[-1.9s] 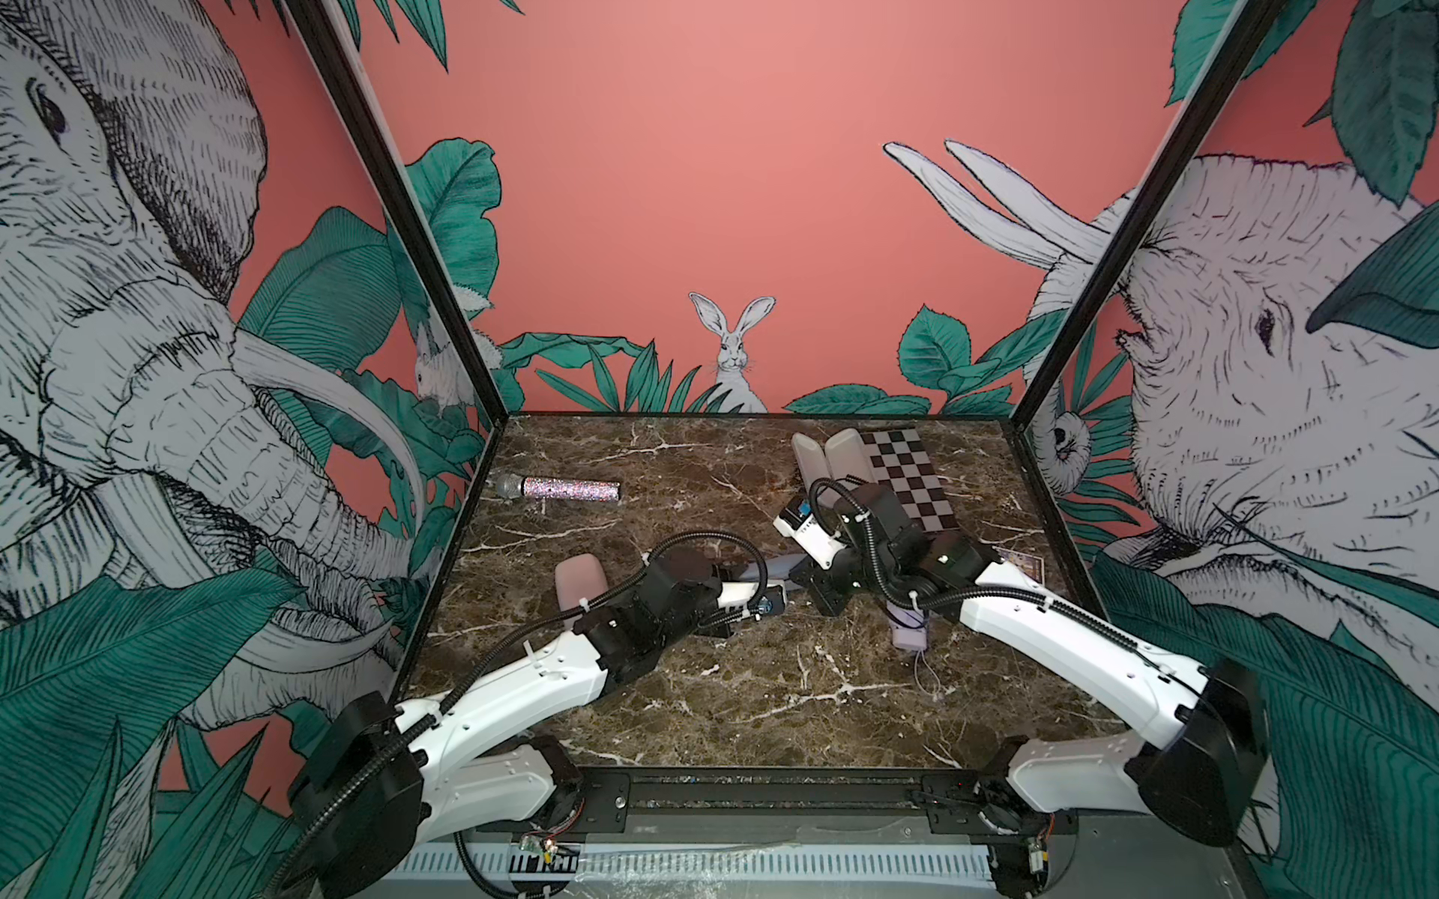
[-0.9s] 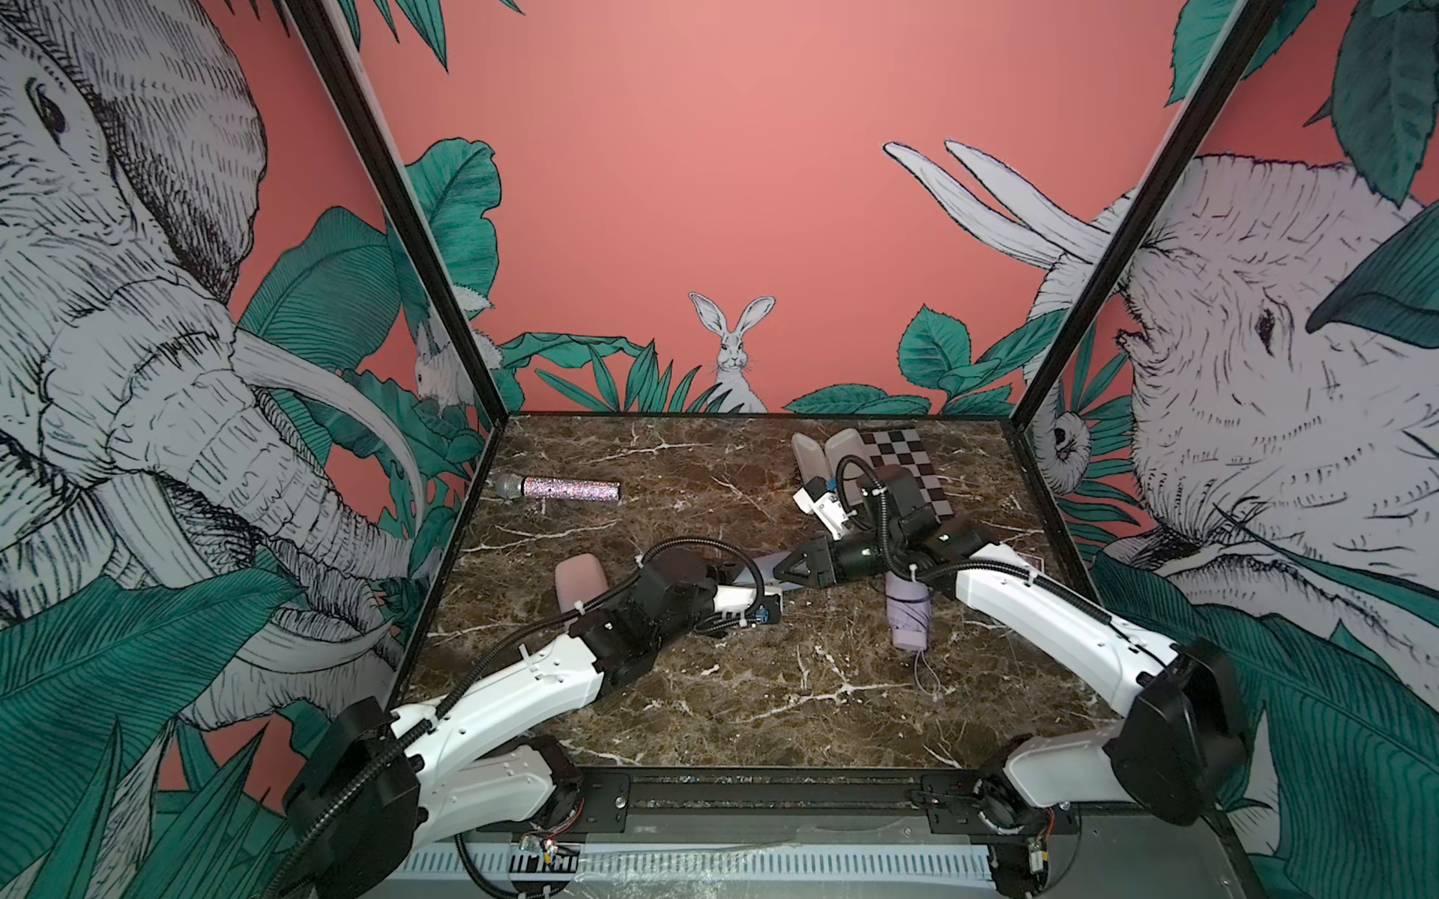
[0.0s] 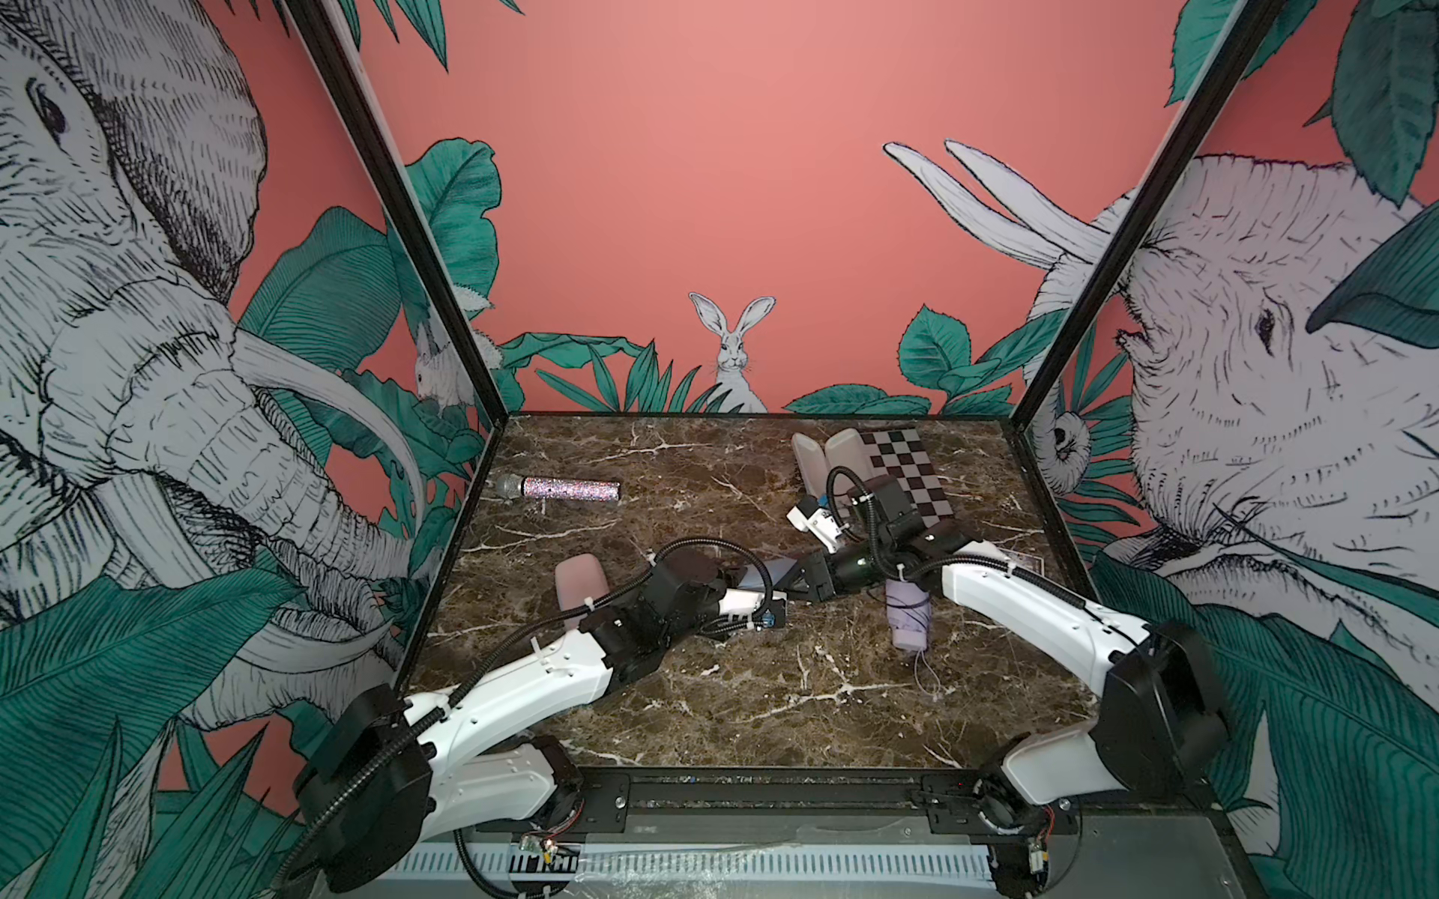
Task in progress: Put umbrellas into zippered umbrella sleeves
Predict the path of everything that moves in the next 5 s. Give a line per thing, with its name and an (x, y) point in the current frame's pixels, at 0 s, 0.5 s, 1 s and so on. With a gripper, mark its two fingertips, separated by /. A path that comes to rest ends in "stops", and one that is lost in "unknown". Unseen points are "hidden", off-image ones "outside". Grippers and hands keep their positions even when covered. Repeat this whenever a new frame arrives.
robot's right gripper: (773, 593)/(782, 593) (767, 592)/(774, 593) (765, 591)/(768, 592) (773, 582)/(773, 582) (802, 586)/(802, 586) (781, 584)/(788, 586) (772, 598)/(779, 596) (765, 602)/(768, 600) (761, 605)/(763, 603) (765, 602)/(765, 602) (790, 597)/(790, 597)

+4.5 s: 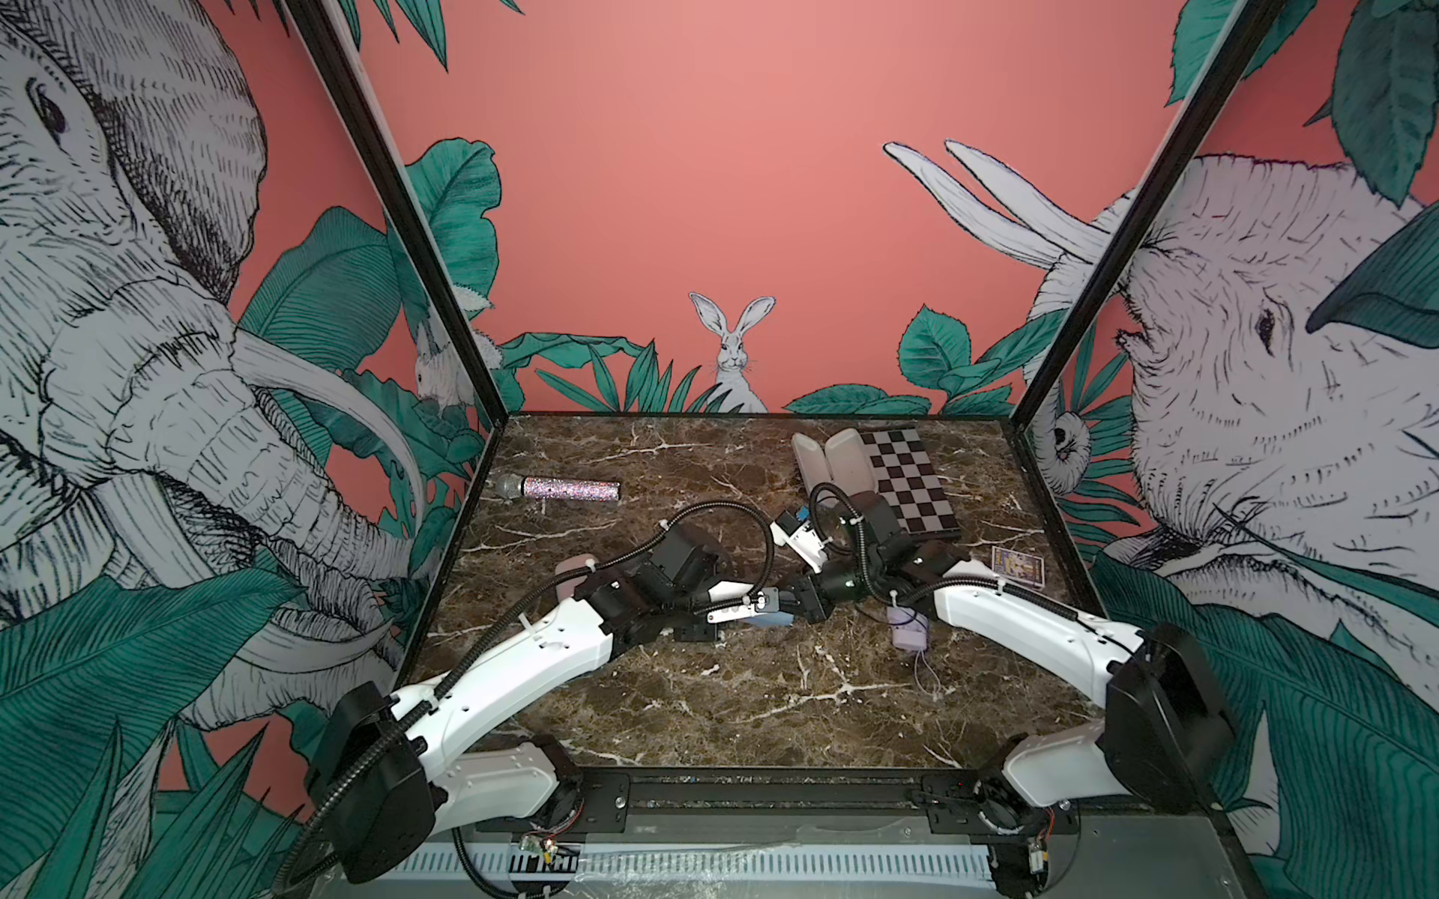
light blue zippered umbrella sleeve: (735, 607) (737, 598) (740, 589) (733, 546) (732, 522) (735, 503) (737, 498) (739, 502) (738, 552) stops
robot's left gripper: (731, 588)/(732, 608) (729, 577)/(731, 597) (725, 572)/(731, 591) (716, 542)/(729, 552) (715, 521)/(728, 521) (734, 518)/(743, 512) (737, 513)/(745, 507) (721, 516)/(735, 506) (735, 508)/(750, 503) (729, 525)/(748, 523) (721, 519)/(740, 519)
robot's right gripper: (765, 602)/(765, 602) (790, 597)/(790, 597) (806, 585)/(806, 585) (799, 588)/(799, 588) (786, 544)/(800, 555) (757, 491)/(763, 504) (749, 484)/(755, 498) (745, 488)/(747, 494) (743, 548)/(747, 549) stops

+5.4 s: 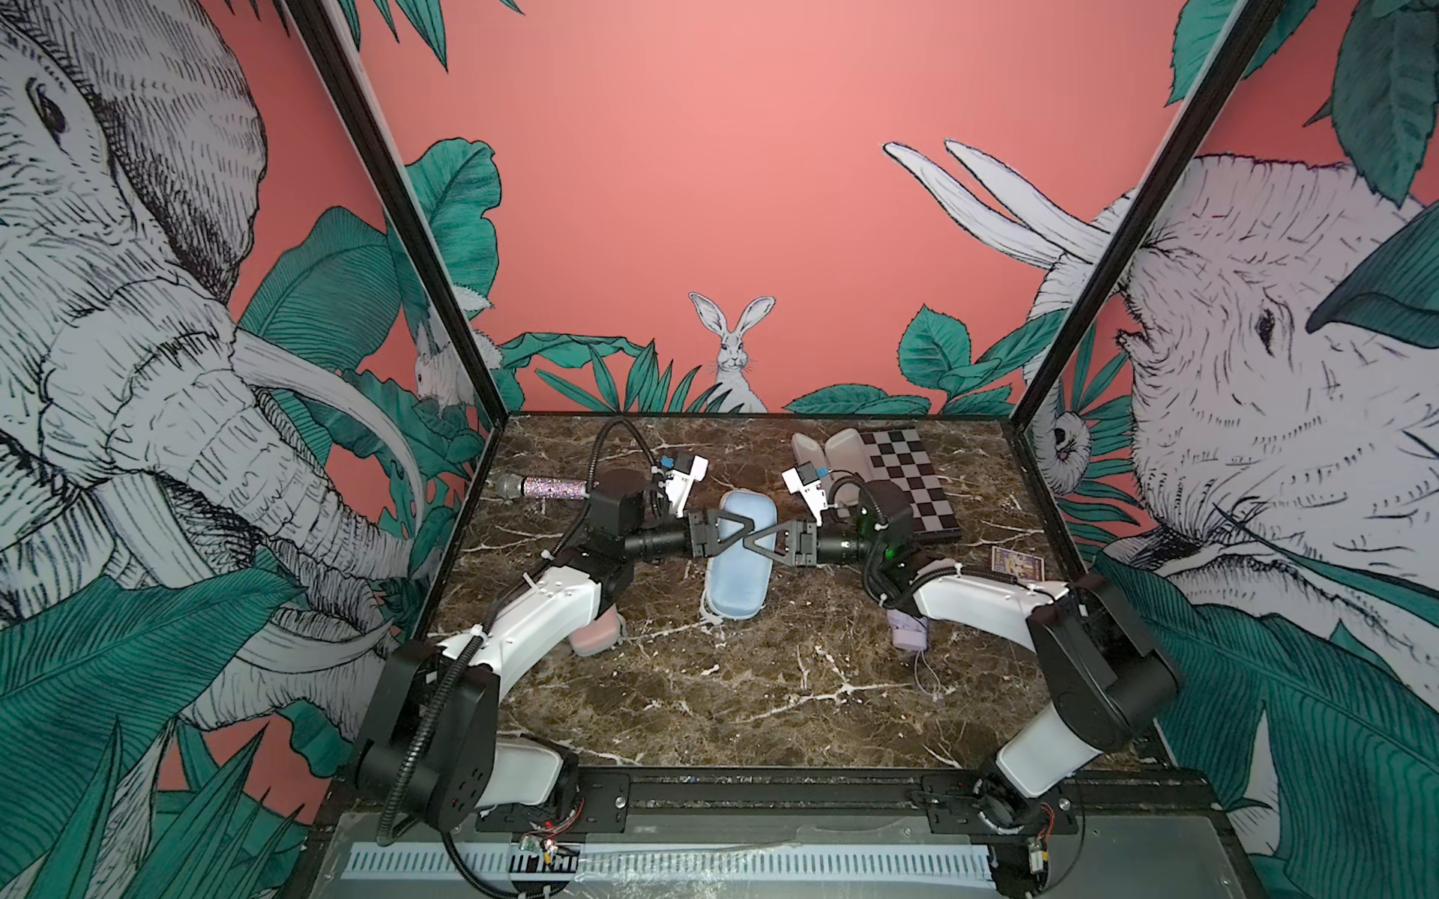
light blue zippered umbrella sleeve: (740, 555) (725, 566) (719, 575) stops
robot's left gripper: (739, 523)/(750, 523) (725, 535)/(733, 542) (743, 554)/(748, 568) stops
robot's right gripper: (745, 545)/(746, 545) (785, 528)/(797, 531) (780, 536)/(797, 539) (776, 542)/(789, 547) (768, 555)/(778, 560) stops

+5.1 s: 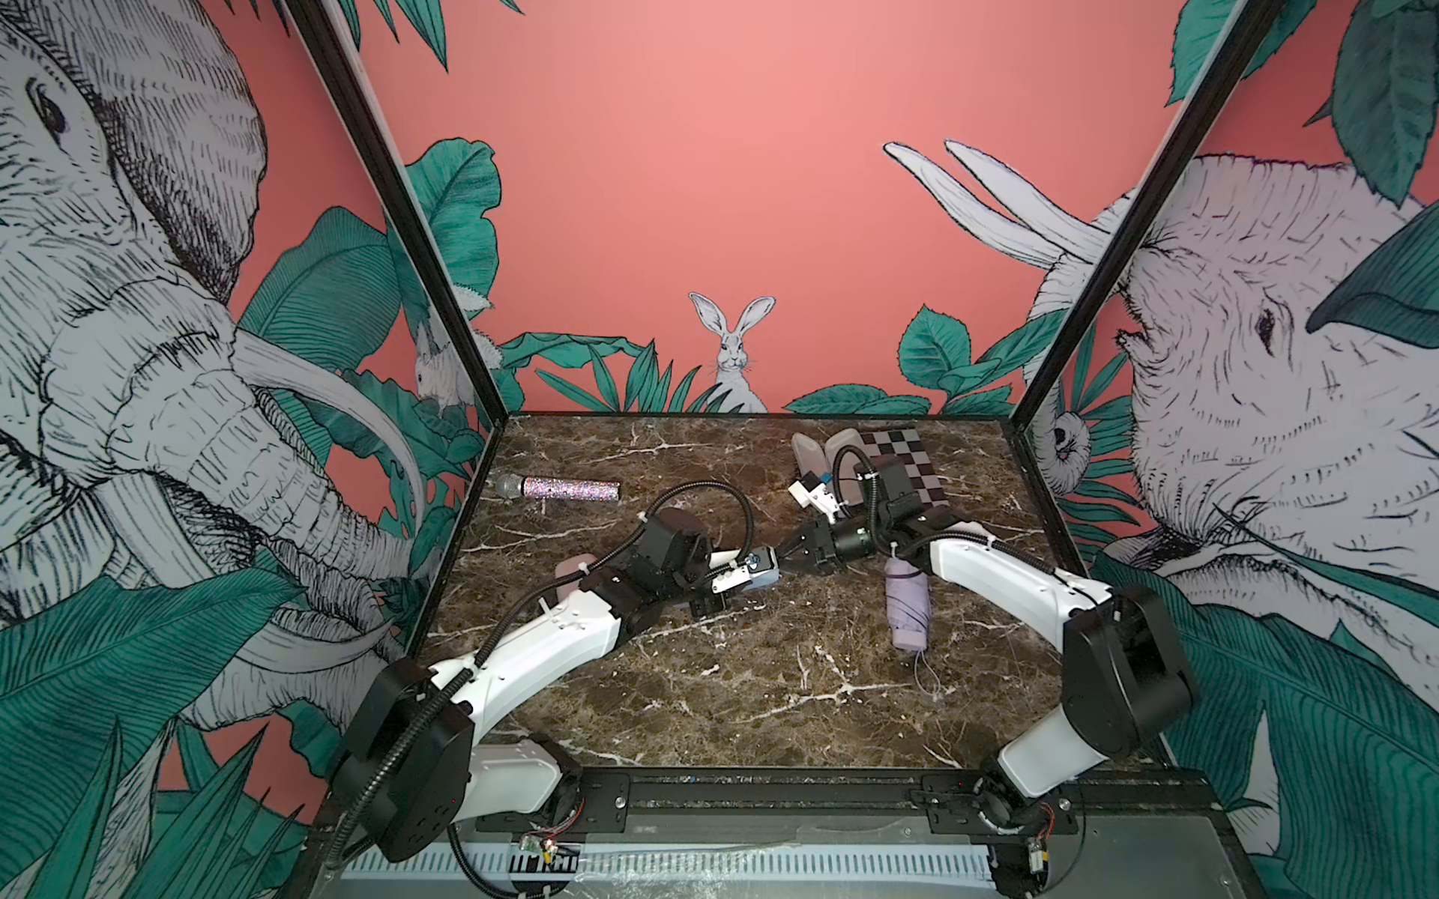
robot's right gripper: (769, 561)/(771, 564) (770, 566)/(770, 566) (770, 564)/(773, 565) (767, 561)/(771, 564) (768, 563)/(771, 565) (769, 566)/(771, 568) (767, 567)/(768, 567) (775, 564)/(775, 564) (797, 569)/(797, 569) (781, 546)/(788, 552) (767, 542)/(772, 550)

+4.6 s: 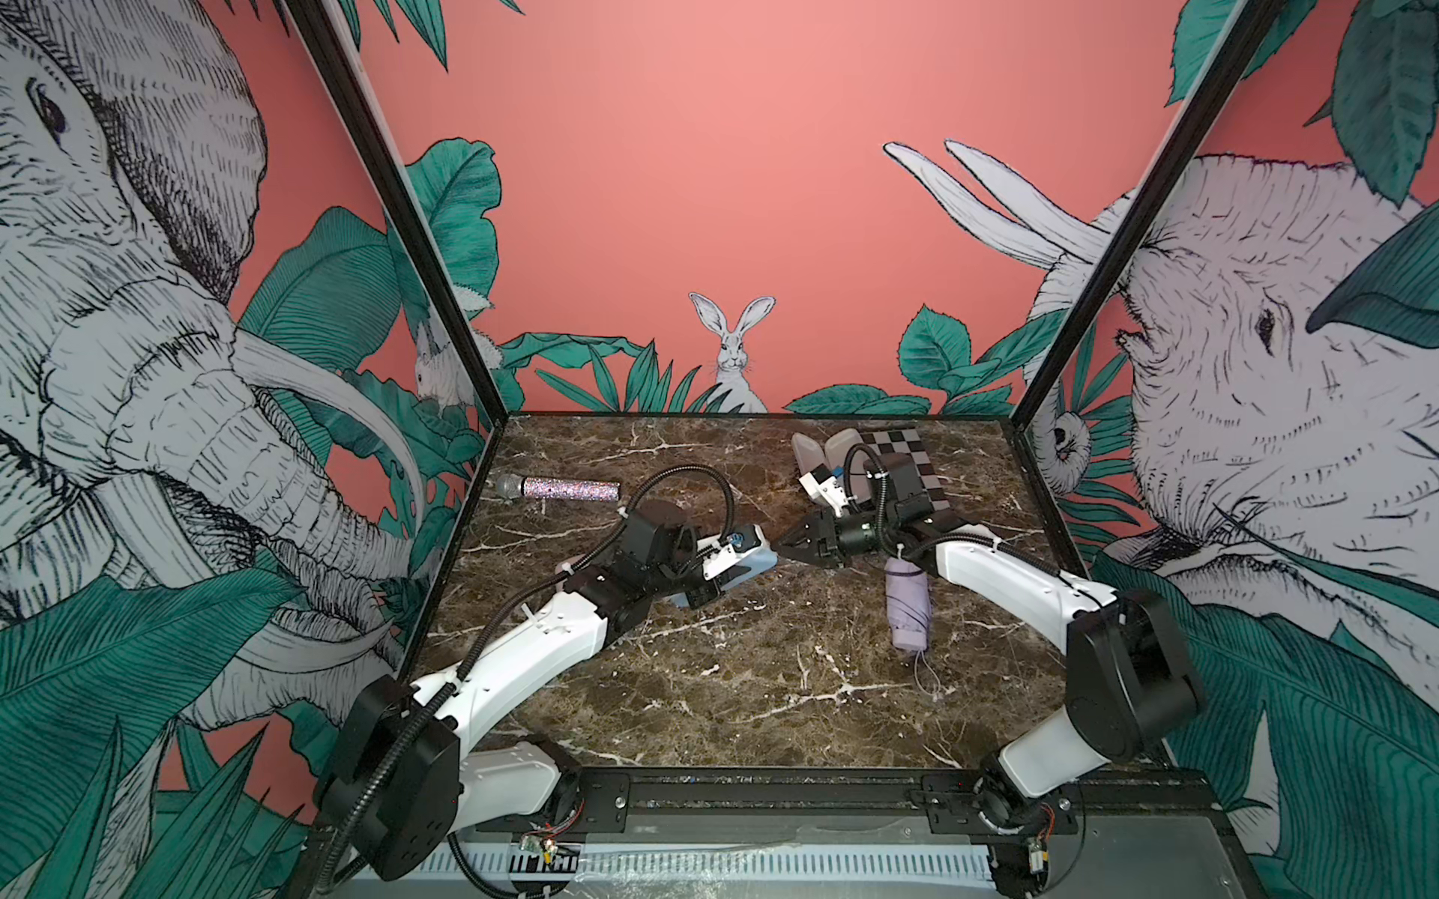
light blue zippered umbrella sleeve: (719, 573) (717, 575) (715, 580) (715, 581) (715, 582) (715, 582) (720, 592) (712, 594) (691, 588) (670, 582) (668, 584)
robot's left gripper: (742, 550)/(748, 564) (740, 554)/(746, 569) (739, 559)/(744, 573) (740, 561)/(745, 575) (739, 561)/(744, 575) (739, 562)/(744, 577) (743, 558)/(748, 569) (715, 567)/(718, 579) (698, 571)/(697, 585) stops
robot's right gripper: (773, 546)/(779, 552) (767, 542)/(772, 550) (769, 549)/(773, 556) (767, 558)/(772, 564) (767, 559)/(772, 566) (765, 558)/(770, 565) (784, 573)/(791, 576) (790, 589)/(800, 574) (746, 616)/(755, 596) (725, 604)/(735, 585) (719, 594)/(728, 580)

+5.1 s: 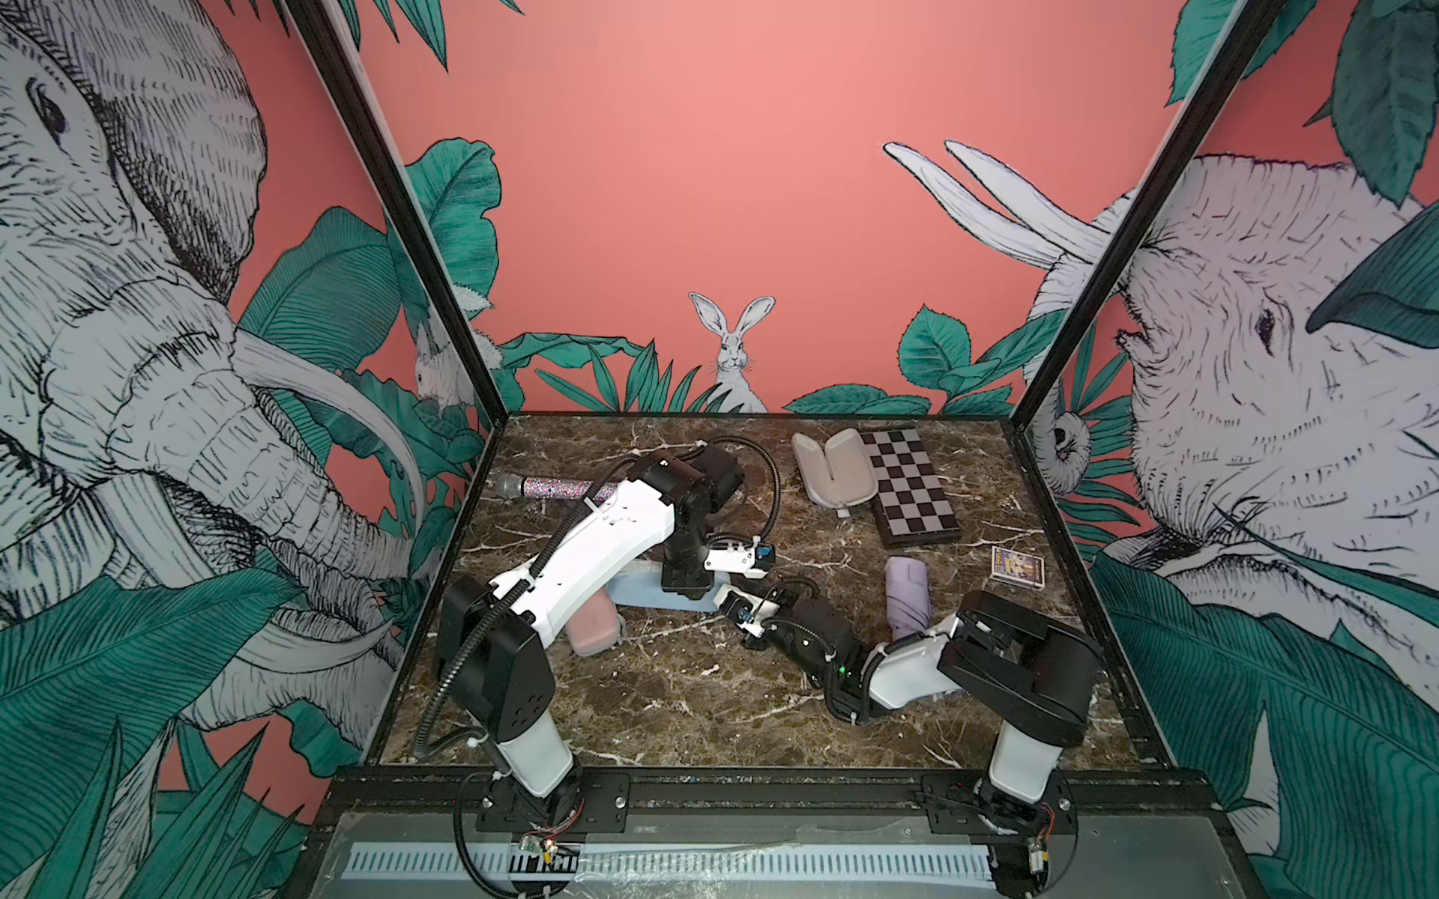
light blue zippered umbrella sleeve: (668, 584) (668, 584) (668, 584) (678, 586) (688, 585) (693, 565) (697, 531) (715, 530) (726, 552) (723, 579) (715, 575)
robot's left gripper: (701, 579)/(700, 593) (702, 579)/(700, 593) (699, 572)/(701, 585) (704, 562)/(709, 572) (712, 559)/(719, 566) (716, 548)/(725, 552) (686, 496)/(697, 496) (719, 501)/(727, 505) (761, 539)/(767, 544) (700, 529)/(728, 534) (720, 523)/(728, 525)
robot's right gripper: (718, 593)/(727, 580) (721, 588)/(722, 586) (725, 581)/(725, 581) (737, 572)/(737, 572) (743, 575)/(744, 574) (737, 585)/(737, 585) (728, 616)/(728, 616) (784, 540)/(796, 535) (784, 541)/(804, 545) (796, 585)/(820, 584) (756, 611)/(770, 598)

